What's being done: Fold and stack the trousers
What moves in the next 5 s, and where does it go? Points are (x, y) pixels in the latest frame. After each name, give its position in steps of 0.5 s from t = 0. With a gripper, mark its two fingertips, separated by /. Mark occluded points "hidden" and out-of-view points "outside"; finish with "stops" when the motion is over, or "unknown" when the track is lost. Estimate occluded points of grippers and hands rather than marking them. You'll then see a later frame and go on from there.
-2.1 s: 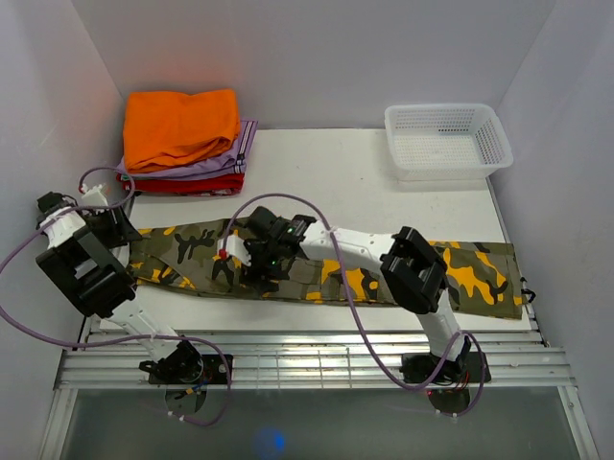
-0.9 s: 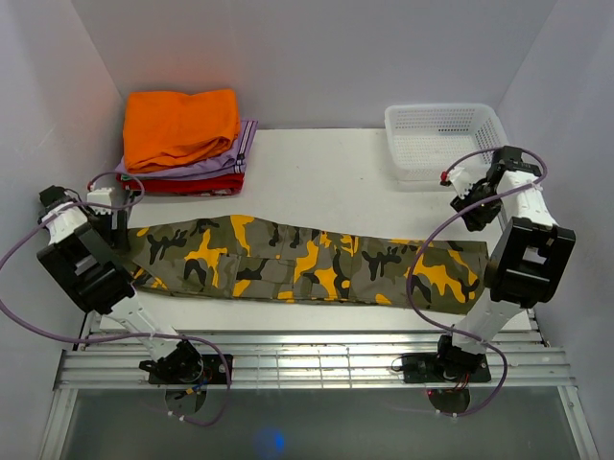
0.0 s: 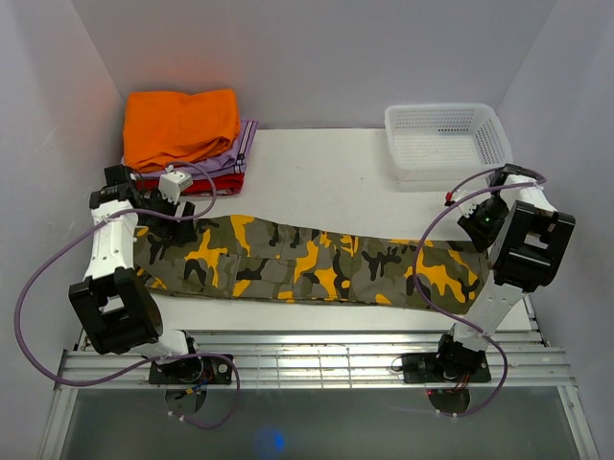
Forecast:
robot's left gripper: (177, 226)/(197, 238) (180, 229)/(200, 240) (181, 231)/(201, 242) (181, 231)/(202, 242) (182, 234)/(202, 244) (187, 204)/(207, 218) (227, 216)/(236, 224) (233, 241)/(233, 241) (231, 264)/(231, 264) (230, 247)/(230, 248) (220, 244)/(227, 265)
robot's right gripper: (478, 252)/(481, 248) (478, 263)/(483, 256) (481, 262)/(485, 256) (485, 257)/(485, 257) (488, 245)/(488, 245) (460, 231)/(470, 214) (359, 197)/(367, 183) (311, 200)/(315, 195) (271, 231)/(275, 225) (249, 246)/(253, 240) (255, 258)/(256, 257)

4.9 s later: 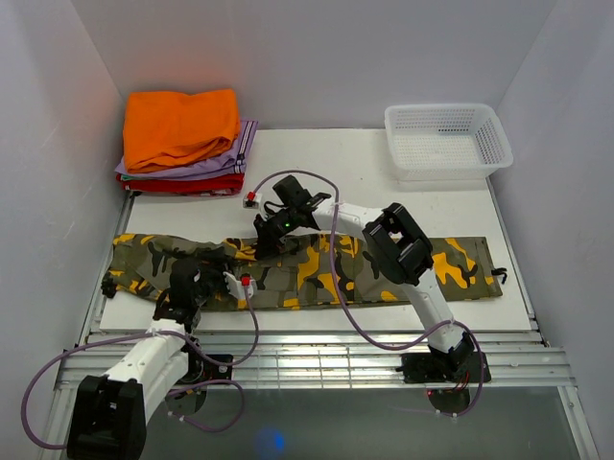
robot's left gripper: (224, 247)/(229, 266) (214, 228)/(225, 241) (215, 243)/(227, 245) (217, 249)/(231, 253) (218, 258)/(218, 258) (219, 235)/(219, 235) (220, 218)/(221, 218) (201, 177)/(218, 181) (244, 229)/(253, 226) (245, 216)/(255, 209) (189, 174)/(216, 177)
robot's right gripper: (255, 258)/(255, 257) (256, 262)/(256, 262) (254, 271)/(254, 271) (251, 274)/(251, 274) (258, 280)/(263, 252) (304, 285)/(304, 279) (311, 290)/(310, 287) (319, 292)/(320, 281) (368, 266)/(375, 260) (399, 267)/(406, 267) (450, 237)/(470, 235)

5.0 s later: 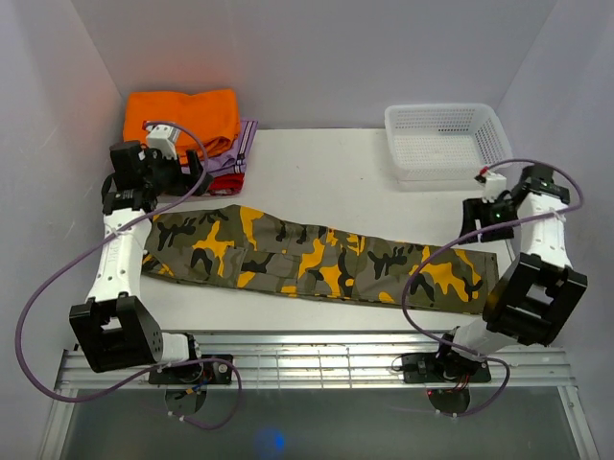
camouflage trousers: (301, 260) (301, 260) (302, 259) (308, 258) (310, 257) (312, 256) stops
robot's left gripper: (186, 175)/(213, 178) (180, 211)/(208, 211) (156, 232)/(183, 226) (139, 247)/(164, 237) (115, 264)/(133, 248) (126, 272)/(142, 255) (131, 270)/(145, 251) (130, 266)/(144, 247) (128, 268)/(142, 247) (125, 269)/(140, 248) (124, 264)/(142, 246)
robot's right gripper: (457, 242)/(477, 240) (495, 291)/(508, 293) (484, 303)/(488, 304) (495, 292)/(495, 292) (500, 292)/(500, 292) (502, 292)/(502, 292) (503, 292)/(503, 292) (503, 293)/(503, 293) (504, 294)/(504, 294) (511, 294)/(511, 294) (505, 298)/(523, 300)

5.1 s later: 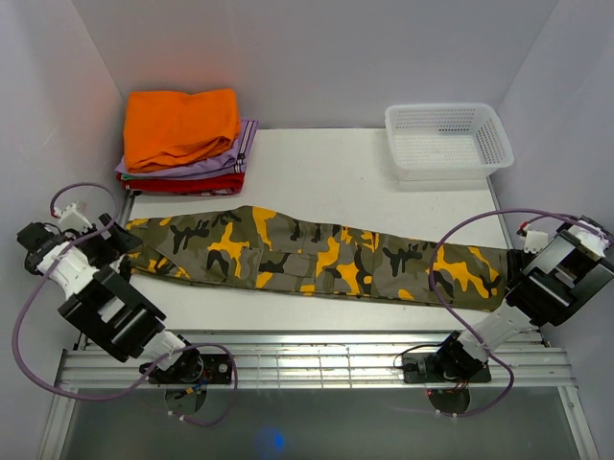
camouflage trousers: (316, 257) (316, 257) (318, 257) (307, 256) (285, 255) (267, 254) (267, 255) (267, 255) (274, 255) (288, 254) (298, 255)
robot's left gripper: (119, 256)/(140, 241) (114, 241)/(136, 228) (110, 238)/(133, 227) (113, 243)/(136, 231) (114, 248)/(137, 234) (115, 254)/(138, 240) (116, 256)/(140, 242) (157, 225)/(183, 226) (168, 223)/(192, 221) (138, 245)/(156, 232) (146, 252)/(163, 240)
robot's right gripper: (506, 296)/(525, 298) (502, 295)/(505, 296) (520, 282)/(520, 282) (430, 221)/(430, 221) (346, 228)/(346, 228) (306, 249)/(307, 249) (283, 267)/(296, 260) (350, 258)/(359, 251) (387, 277)/(406, 278) (417, 275)/(417, 275) (420, 274)/(436, 274)

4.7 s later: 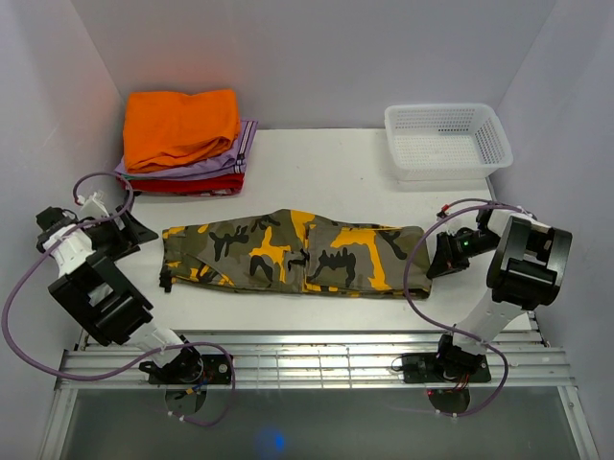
camouflage trousers: (297, 255) (299, 255) (308, 253) (317, 251) (317, 249) (293, 249) (279, 250) (268, 251) (258, 252) (251, 253) (248, 253)
robot's left gripper: (140, 247)/(157, 235) (145, 253)/(163, 240) (142, 265)/(157, 250) (155, 262)/(168, 251) (183, 257)/(192, 249) (200, 255)/(200, 255) stops
robot's right gripper: (427, 276)/(427, 276) (416, 272)/(433, 275) (419, 274)/(419, 274) (447, 248)/(447, 248) (416, 223)/(416, 223) (344, 222)/(344, 222) (286, 233)/(286, 233) (242, 231)/(242, 231) (207, 242)/(207, 242) (194, 250)/(194, 250) (188, 257)/(189, 256)

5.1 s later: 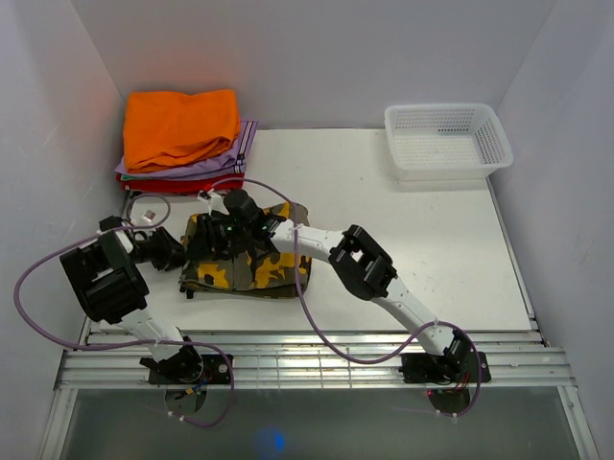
robot's left gripper: (190, 259)/(194, 254) (149, 246)/(161, 236) (180, 246)/(195, 239) (188, 242)/(188, 242) (180, 249)/(180, 249) (183, 250)/(183, 249) (153, 216)/(165, 210) (202, 232)/(204, 228) (192, 217)/(197, 209) (203, 267)/(207, 260) (196, 273)/(199, 263)
robot's right gripper: (185, 257)/(189, 256) (209, 214)/(215, 205) (306, 225)/(311, 219) (294, 252)/(298, 246) (291, 259)/(298, 251) (294, 254)/(301, 243) (293, 269)/(294, 263) (295, 278)/(296, 275) (296, 278)/(298, 265) (272, 225)/(276, 217) (280, 229)/(285, 228)

